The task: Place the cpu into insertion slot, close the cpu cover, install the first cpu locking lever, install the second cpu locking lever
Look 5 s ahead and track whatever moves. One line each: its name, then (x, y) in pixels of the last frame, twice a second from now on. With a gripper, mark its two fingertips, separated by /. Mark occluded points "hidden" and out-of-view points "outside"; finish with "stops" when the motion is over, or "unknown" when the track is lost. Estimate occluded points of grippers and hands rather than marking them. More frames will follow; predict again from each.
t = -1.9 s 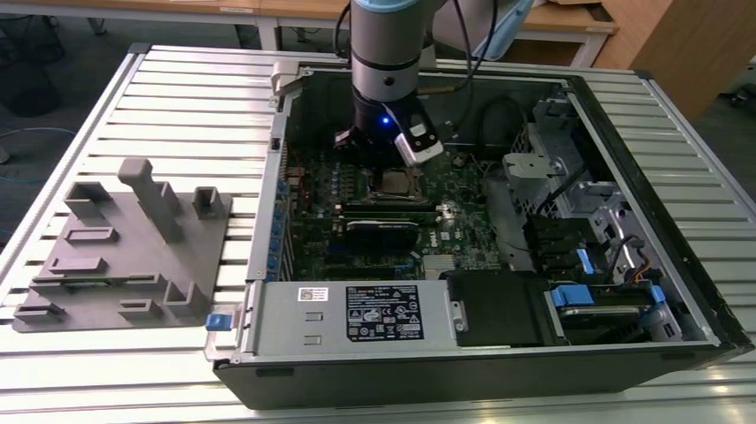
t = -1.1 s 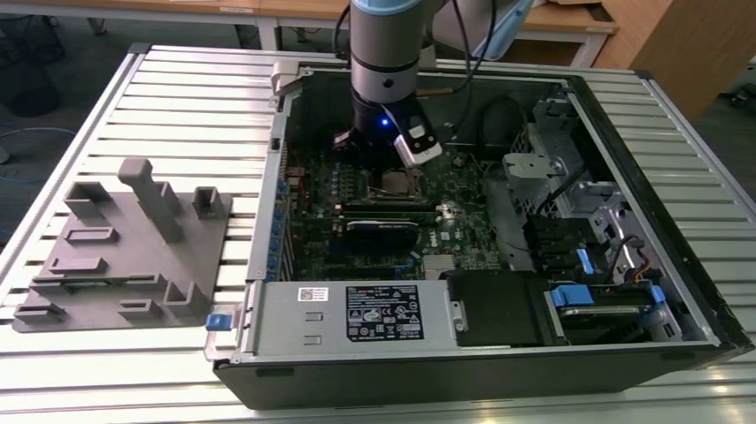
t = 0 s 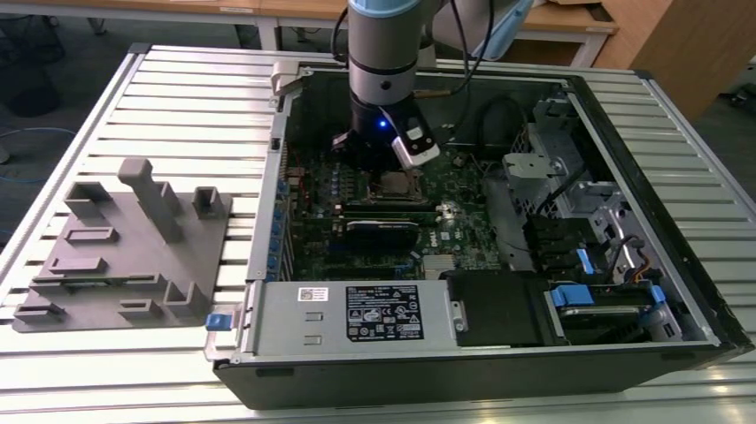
gripper: (377, 191)/(376, 191) (377, 191)/(376, 191) (377, 191)/(376, 191) (377, 190)/(377, 190) (377, 188)/(377, 188) (378, 183)/(377, 183) (378, 181)/(378, 181) (383, 181)/(383, 181) (393, 181)/(393, 181) stops

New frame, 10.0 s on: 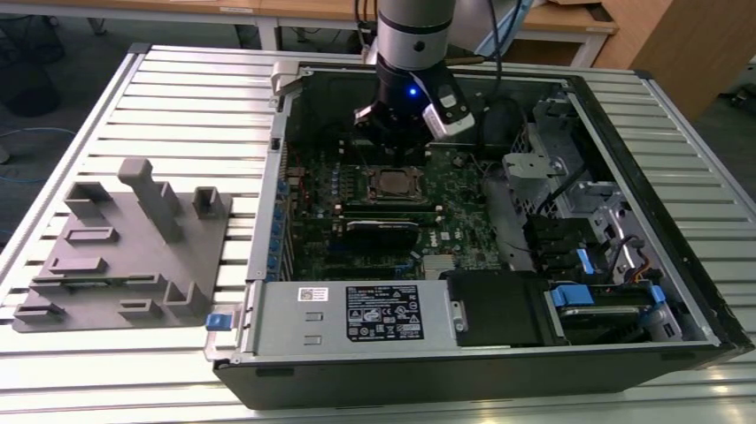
gripper: (398, 171)/(398, 172) (398, 171)/(398, 171) (396, 171)/(396, 171) (391, 172)/(391, 172) (391, 172)/(390, 172) (390, 172)/(390, 172) (384, 172)/(384, 172) (381, 172)/(381, 172) stops

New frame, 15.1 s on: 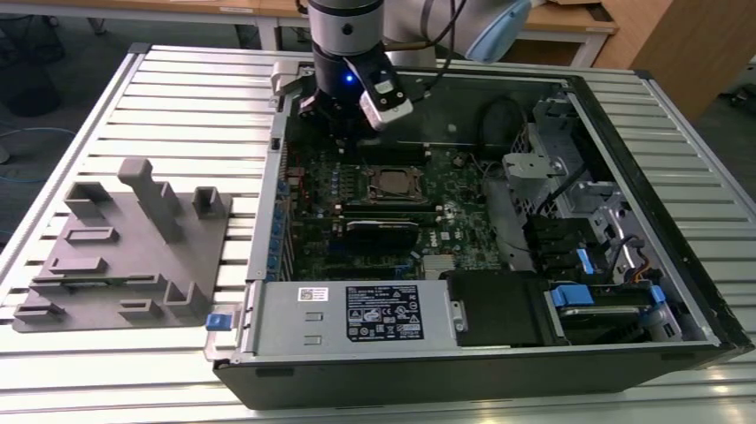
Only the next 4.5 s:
gripper: (355, 165)/(354, 165) (355, 164)/(354, 164) (355, 162)/(354, 162) (352, 162)/(352, 162) (349, 162)/(348, 162) (348, 159)/(347, 159) (347, 157)/(346, 157) (347, 154)/(346, 154) stops

